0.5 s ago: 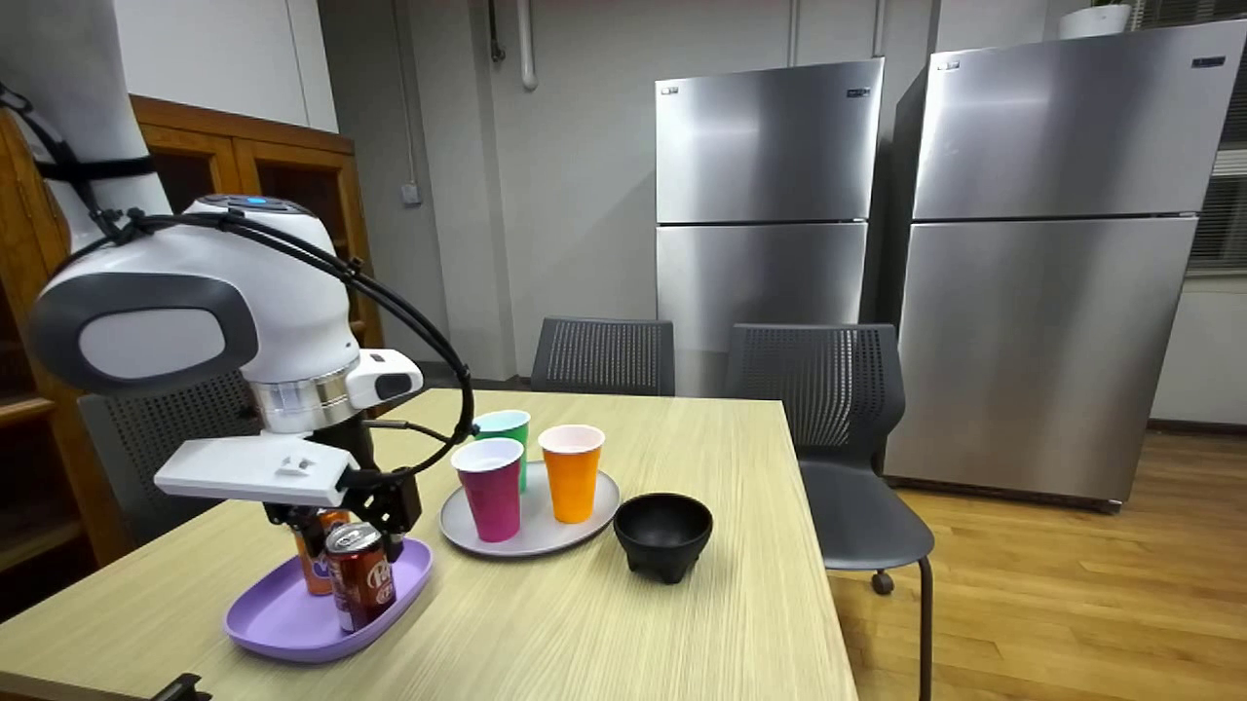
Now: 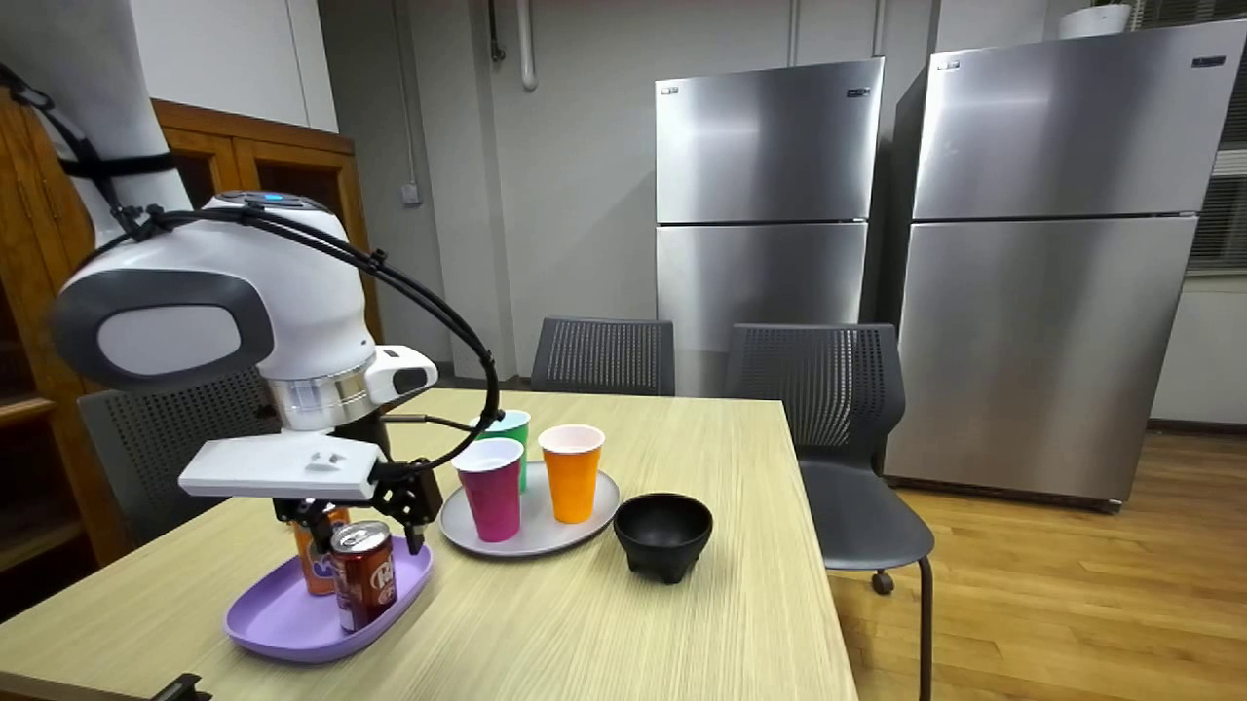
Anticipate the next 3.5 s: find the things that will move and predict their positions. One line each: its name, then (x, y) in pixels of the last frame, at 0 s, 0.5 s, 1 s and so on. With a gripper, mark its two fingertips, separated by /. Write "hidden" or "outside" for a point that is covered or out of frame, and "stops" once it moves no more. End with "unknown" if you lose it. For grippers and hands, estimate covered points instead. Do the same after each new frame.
gripper: (416, 545)/(331, 548) (426, 518)/(341, 519) (415, 462)/(329, 463) (443, 420)/(359, 428) (464, 399)/(381, 411) stops

